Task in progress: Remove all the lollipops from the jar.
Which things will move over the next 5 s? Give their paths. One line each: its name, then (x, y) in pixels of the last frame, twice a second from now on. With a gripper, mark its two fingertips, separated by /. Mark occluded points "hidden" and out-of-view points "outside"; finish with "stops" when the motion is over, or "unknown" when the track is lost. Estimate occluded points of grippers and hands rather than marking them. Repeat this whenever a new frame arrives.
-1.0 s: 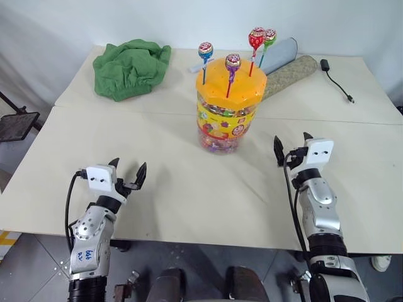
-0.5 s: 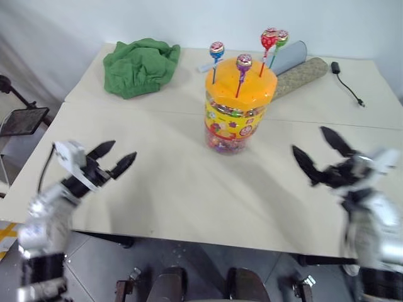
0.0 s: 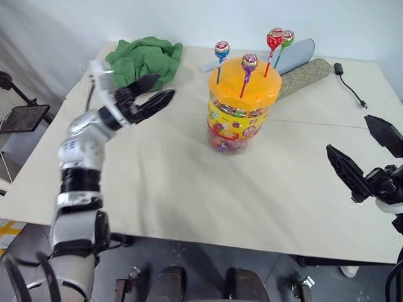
blue lollipop: (221, 60) (219, 59) (167, 101) (116, 143) (94, 160) (94, 156) (97, 153) hidden hidden hidden hidden
purple lollipop: (247, 73) (245, 72) (247, 73) (248, 74) (245, 73) (237, 71) (250, 55) (314, 135) (316, 171) (313, 180) (311, 179)
red lollipop: (273, 50) (270, 49) (271, 49) (273, 50) (269, 49) (261, 47) (259, 45) (258, 46) (257, 46) (269, 45) (271, 43)
green lollipop: (284, 48) (281, 47) (282, 47) (283, 47) (278, 47) (268, 44) (266, 43) (267, 43) (266, 43) (275, 43) hidden
left gripper: (160, 75)/(176, 90) (215, 57)/(222, 69) (166, 99)/(171, 107) (117, 142)/(119, 145) (108, 153)/(110, 159) (123, 122)/(129, 139) (134, 101)/(142, 124) (155, 118)/(160, 143) (154, 116)/(160, 141) (149, 104)/(157, 127) (150, 105)/(159, 128)
right gripper: (327, 145)/(365, 116) (313, 142)/(351, 114) (295, 156)/(324, 123) (278, 169)/(297, 131) (259, 153)/(273, 121) (238, 110)/(245, 96) (242, 65)/(245, 62) (311, 141)/(314, 139) (308, 138)/(321, 127) (258, 83)/(270, 69) (252, 72)/(260, 63)

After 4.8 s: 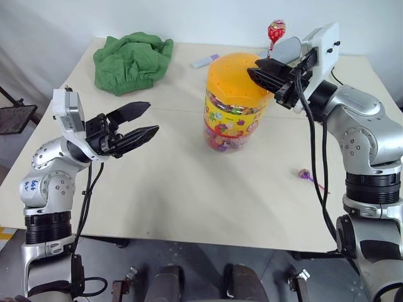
red lollipop: (274, 43) (267, 43) (266, 42) (314, 40) (346, 127) (342, 168) hidden hidden (348, 172) (350, 173) (351, 174)
green lollipop: hidden (267, 39) hidden (279, 39) (273, 39) (269, 38) (273, 38) (275, 29) (315, 100) (338, 161) (336, 170)
left gripper: (150, 104)/(159, 127) (150, 106)/(160, 129) (154, 101)/(164, 124) (162, 98)/(172, 122) (185, 135)/(187, 162) (181, 125)/(185, 152) (166, 97)/(177, 119) (161, 84)/(174, 103) (180, 121)/(186, 146) (183, 150)/(184, 176) (161, 148)/(166, 170)
right gripper: (247, 70)/(255, 61) (260, 74)/(269, 66) (258, 66)/(264, 61) (297, 60)/(301, 56) (338, 139)/(341, 136) (327, 154)/(340, 145) (275, 79)/(291, 72) (259, 33)/(268, 30) (307, 103)/(310, 100) (336, 162)/(347, 154) (336, 161)/(360, 142)

